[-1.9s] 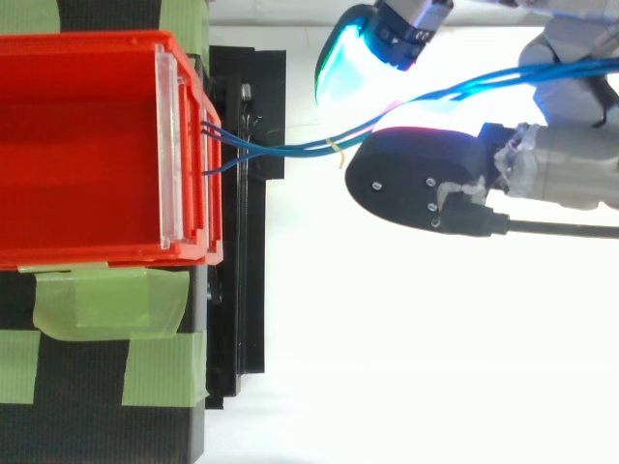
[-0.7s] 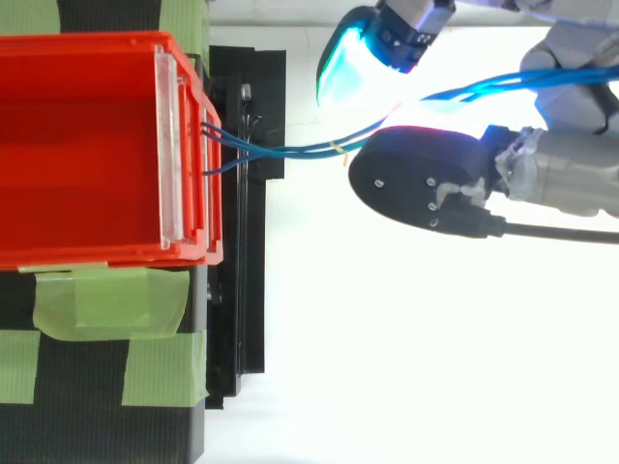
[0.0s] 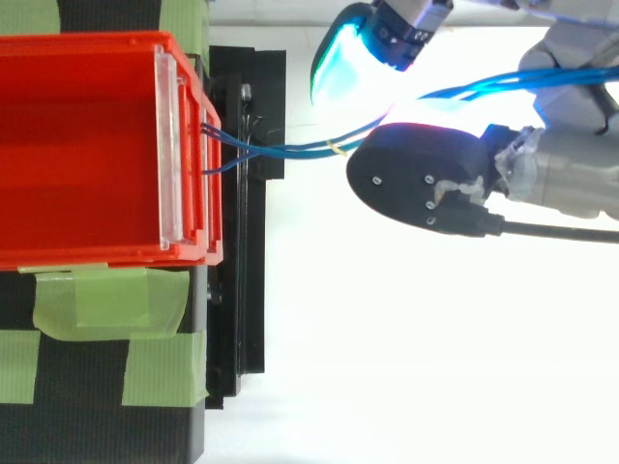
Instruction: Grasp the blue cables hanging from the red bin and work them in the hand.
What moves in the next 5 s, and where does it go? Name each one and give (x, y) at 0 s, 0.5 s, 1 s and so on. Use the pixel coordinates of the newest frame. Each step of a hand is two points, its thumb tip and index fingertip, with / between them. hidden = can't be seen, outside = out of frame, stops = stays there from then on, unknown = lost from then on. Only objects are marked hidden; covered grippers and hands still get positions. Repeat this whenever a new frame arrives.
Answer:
blue cable bundle: (406, 111) (404, 123) (402, 149) (401, 155) (399, 161) (399, 163) (399, 174) (397, 188) (396, 206) (395, 228) (394, 241)
robot hand: (360, 146)/(321, 108) (355, 158)/(309, 133) (353, 186)/(293, 177) (355, 191)/(288, 187) (356, 197)/(283, 196) (360, 196)/(278, 202) (361, 210)/(280, 214) (370, 226)/(282, 216) (383, 242)/(298, 231) (383, 244)/(313, 244) (386, 268)/(320, 254)

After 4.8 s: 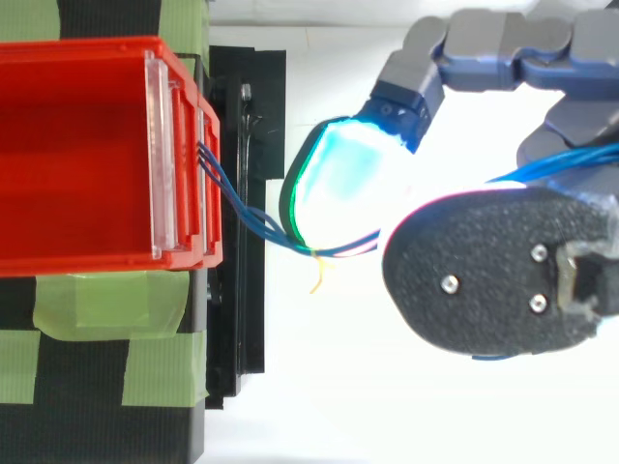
blue cable bundle: (395, 230) (393, 257) (391, 283) (391, 292) (391, 280) (391, 268) (389, 282) (388, 320) (387, 336) (387, 332) (387, 331)
robot hand: (384, 247)/(313, 246) (390, 298)/(330, 264) (397, 348)/(346, 282) (387, 330)/(358, 292) (377, 314)/(343, 282) (369, 298)/(339, 273) (372, 311)/(345, 287) (390, 323)/(359, 317) (438, 353)/(364, 329) (411, 410)/(364, 326) (407, 405)/(363, 325)

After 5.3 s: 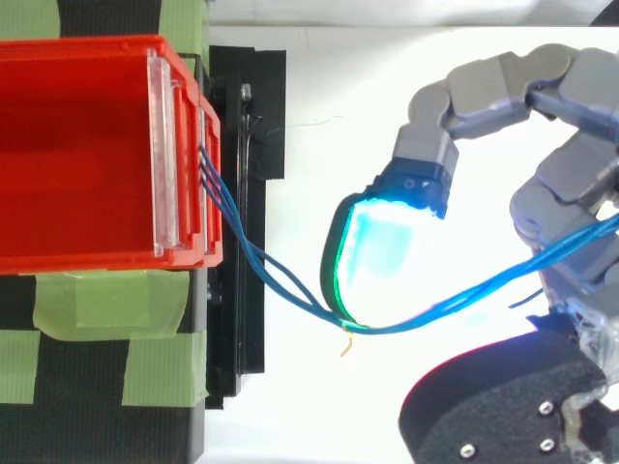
blue cable bundle: (387, 330) (385, 327) (385, 320) (385, 325) (385, 326) (385, 321) (385, 337) (385, 340) (385, 343) (385, 348) (387, 364)
robot hand: (404, 402)/(363, 324) (393, 373)/(357, 321) (377, 345)/(356, 317) (377, 353)/(357, 321) (436, 438)/(351, 321) (388, 397)/(342, 315) (386, 393)/(354, 331) (386, 400)/(358, 334) (385, 406)/(363, 338) (385, 419)/(367, 344) (387, 456)/(370, 361)

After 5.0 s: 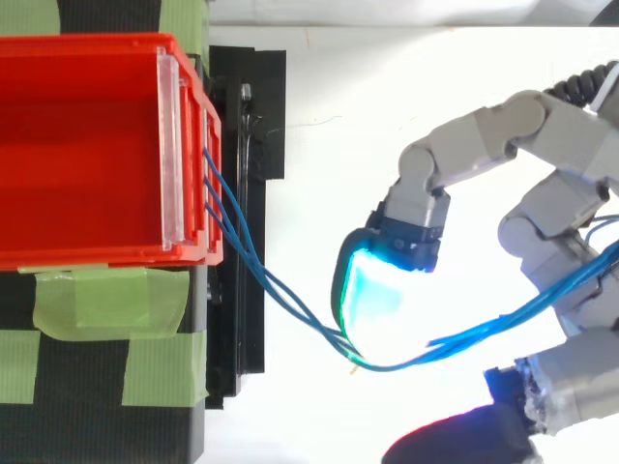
blue cable bundle: (387, 364) (387, 363) (387, 359) (387, 353) (387, 346) (387, 336) (387, 326) (387, 322) (387, 336) (387, 388) (388, 418)
robot hand: (387, 456)/(370, 361) (402, 462)/(373, 360) (417, 462)/(370, 354) (410, 453)/(369, 349) (384, 427)/(366, 341) (377, 405)/(360, 330) (374, 386)/(354, 320) (373, 374)/(353, 316) (376, 387)/(358, 331) (384, 445)/(369, 380) (396, 462)/(385, 414)

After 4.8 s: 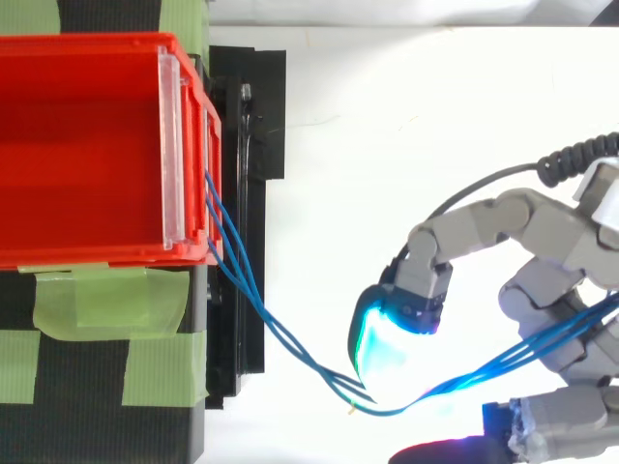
blue cable bundle: (387, 408) (389, 432) (389, 430) (396, 372) (404, 283) (399, 272) (397, 259) (397, 246) (397, 239) stops
robot hand: (393, 462)/(378, 402) (400, 462)/(396, 432) (405, 462)/(404, 444) (407, 396)/(414, 376) (402, 288)/(417, 269) (377, 276)/(397, 261) (365, 269)/(384, 247) (362, 286)/(367, 237) (357, 270)/(360, 231) (354, 256)/(351, 218) (354, 260)/(337, 199)

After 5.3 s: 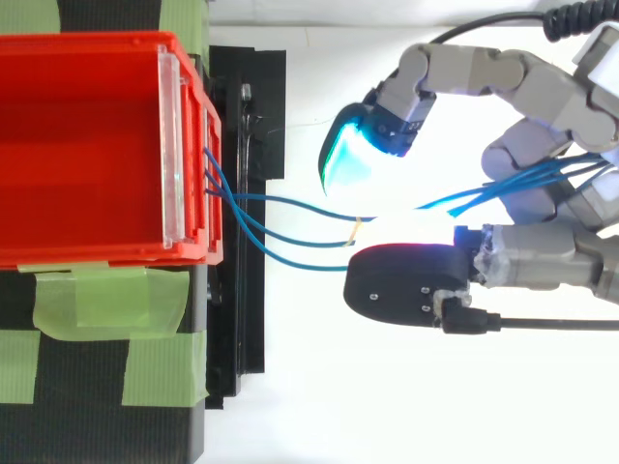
blue cable bundle: (397, 233) (387, 282) (379, 324) (379, 327) (379, 321) (379, 316) (378, 309) (377, 301) (376, 319) (374, 348) (373, 365)
robot hand: (353, 257)/(335, 200) (356, 309)/(325, 260) (360, 351)/(317, 310) (368, 345)/(315, 311) (368, 335)/(314, 306) (371, 332)/(314, 302) (376, 334)/(313, 297) (381, 335)/(312, 291) (401, 361)/(327, 314) (404, 384)/(340, 343) (402, 396)/(347, 361)

